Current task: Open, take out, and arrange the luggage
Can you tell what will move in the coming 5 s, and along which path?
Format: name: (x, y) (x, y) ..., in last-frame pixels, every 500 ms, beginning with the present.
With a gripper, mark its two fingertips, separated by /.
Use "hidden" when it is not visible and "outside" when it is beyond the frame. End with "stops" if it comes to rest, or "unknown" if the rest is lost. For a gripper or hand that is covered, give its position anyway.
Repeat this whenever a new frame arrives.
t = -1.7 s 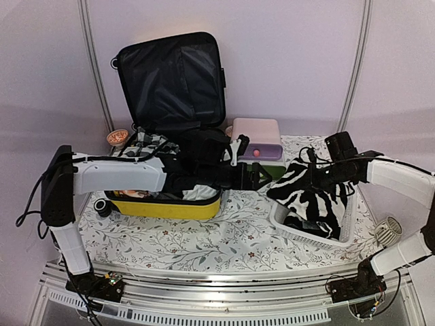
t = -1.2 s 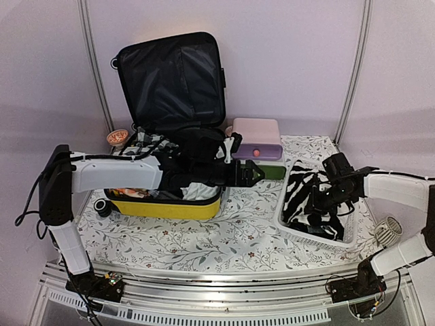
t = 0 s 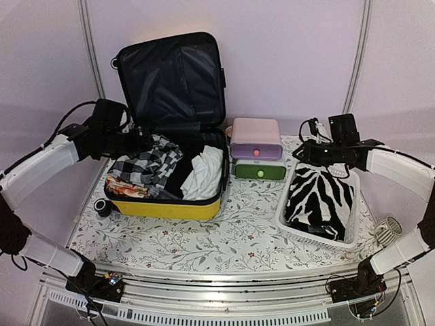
robot's left gripper: (129, 149)/(153, 142) (108, 180)/(116, 163) (104, 175)/(109, 159) (98, 163)/(104, 146) (101, 165)/(107, 148) (108, 173)/(113, 157) (110, 173)/(113, 165) (110, 160)/(112, 152) (113, 157)/(117, 146) (110, 166)/(115, 152) (103, 171)/(110, 154)
robot's right gripper: (292, 155)/(298, 156) (267, 159)/(272, 160) (266, 160)/(271, 161) (262, 150)/(266, 152) (260, 143)/(264, 144) (259, 141)/(263, 143) (260, 141)/(264, 143) (260, 147)/(264, 148) (258, 149)/(262, 150) (256, 153)/(259, 154) (255, 153)/(259, 154)

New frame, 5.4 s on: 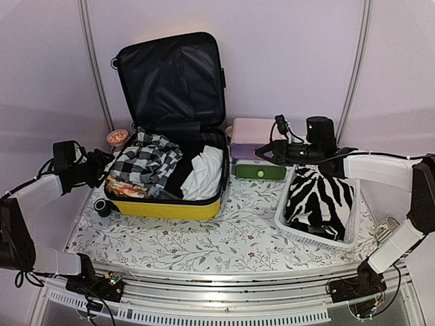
robot's left gripper: (108, 172)/(114, 157) (119, 162)/(119, 161) (129, 131)/(129, 131) (124, 135)/(124, 135) (120, 144)/(120, 144) (118, 156)/(123, 144) (116, 170)/(123, 155) (117, 183)/(125, 168) (118, 183)/(126, 169) (116, 183)/(124, 168) (125, 186)/(129, 176)
robot's right gripper: (255, 153)/(259, 154) (255, 153)/(259, 154) (216, 158)/(222, 155) (161, 190)/(171, 168) (150, 176)/(155, 165) (161, 171)/(161, 170) (170, 174)/(171, 171) (171, 197)/(172, 186) (164, 196)/(164, 182) (164, 189)/(164, 188) (165, 189)/(165, 187)

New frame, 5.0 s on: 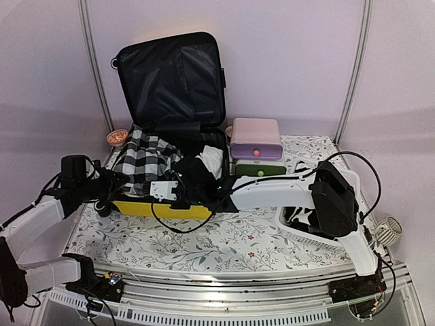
black-and-white checkered shirt: (147, 164) (158, 146) (177, 125) (235, 126) (303, 132) (322, 138) (329, 166) (316, 182) (316, 191) (317, 195) (315, 197)
robot's left gripper: (126, 184)/(129, 178) (125, 114)/(126, 114) (142, 69)/(142, 68) (233, 95)/(233, 94) (304, 102)/(305, 102) (311, 114)/(311, 113) (314, 164)/(314, 163) (298, 191)/(298, 191) (289, 224)/(294, 219) (270, 190)/(290, 182) (234, 166)/(255, 163)
robot's right gripper: (165, 188)/(165, 187) (167, 129)/(167, 128) (191, 86)/(192, 84) (276, 110)/(277, 108) (348, 102)/(350, 101) (356, 107)/(357, 107) (355, 153)/(356, 152) (333, 217)/(334, 216) (332, 225)/(337, 214) (315, 161)/(326, 155) (310, 163)/(311, 163)

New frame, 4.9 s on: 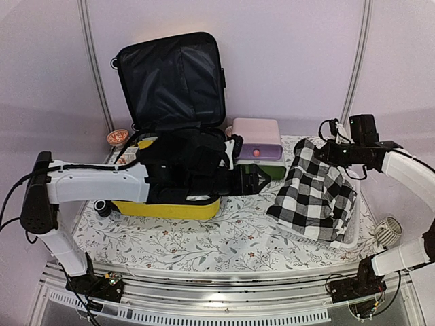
robot's left gripper: (247, 181)/(269, 178) (182, 135)/(202, 128) (183, 139)/(201, 135) (271, 176)/(286, 181) (306, 202)/(318, 208) (308, 210)/(320, 215) (308, 212)/(321, 219) (307, 212)/(322, 220) (253, 125)/(279, 130) (168, 156)/(191, 154) (187, 181)/(202, 178)
robot's right gripper: (315, 155)/(315, 155) (322, 188)/(322, 188) (325, 153)/(325, 153) (320, 160)/(321, 161) (327, 178)/(330, 183) (335, 147)/(339, 150) (316, 162)/(317, 162) (323, 170)/(323, 171) (316, 141)/(318, 141) (273, 152)/(275, 152) (270, 154)/(272, 154)

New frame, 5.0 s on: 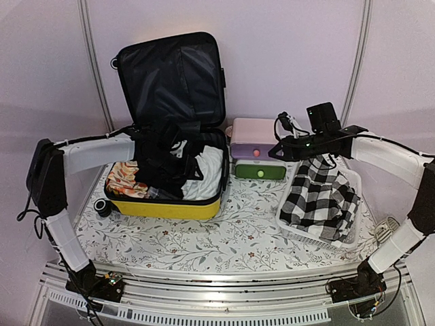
white garment: (203, 175) (203, 175) (193, 157) (176, 156) (157, 160) (149, 162) (153, 162) (159, 163) (167, 164) stops
robot's left gripper: (188, 181)/(203, 179) (194, 187)/(212, 186) (194, 172)/(197, 172) (180, 140)/(182, 139) (144, 159)/(145, 157) (136, 161)/(144, 148) (142, 160)/(150, 147) (161, 152)/(169, 140) (147, 168)/(158, 157) (133, 177)/(146, 168) (141, 176)/(148, 166)
robot's right gripper: (269, 154)/(272, 154) (268, 156)/(270, 157) (267, 157)/(269, 157) (258, 163)/(260, 162) (233, 172)/(235, 171) (183, 176)/(194, 168) (153, 178)/(170, 165) (165, 171)/(175, 167) (187, 173)/(196, 174) (186, 171)/(197, 177) (187, 168)/(200, 180)

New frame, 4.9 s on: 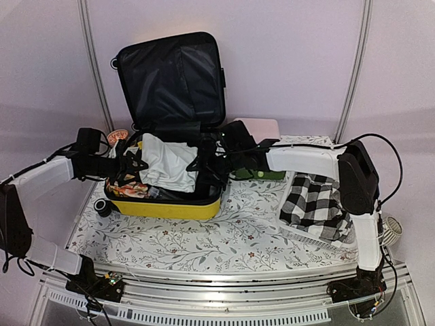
white garment: (168, 164) (169, 165) (166, 164) (162, 165) (162, 165) (164, 159) (182, 152) (224, 136) (299, 135) (335, 121) (338, 133)
robot's left gripper: (140, 176)/(147, 166) (142, 174)/(148, 166) (136, 173)/(136, 173) (133, 177)/(133, 177) (133, 177)/(133, 177) (129, 157)/(129, 157) (148, 142)/(148, 142) (192, 113)/(192, 113) (273, 114)/(273, 114) (309, 106)/(309, 106) (307, 136)/(307, 136)
robot's right gripper: (188, 169)/(200, 180) (187, 175)/(196, 183) (187, 178)/(198, 186) (179, 182)/(188, 191) (182, 189)/(183, 190) (181, 163)/(182, 164) (198, 138)/(199, 139) (247, 105)/(248, 106) (318, 102)/(319, 103) (359, 81)/(360, 82) (361, 105)/(362, 106)

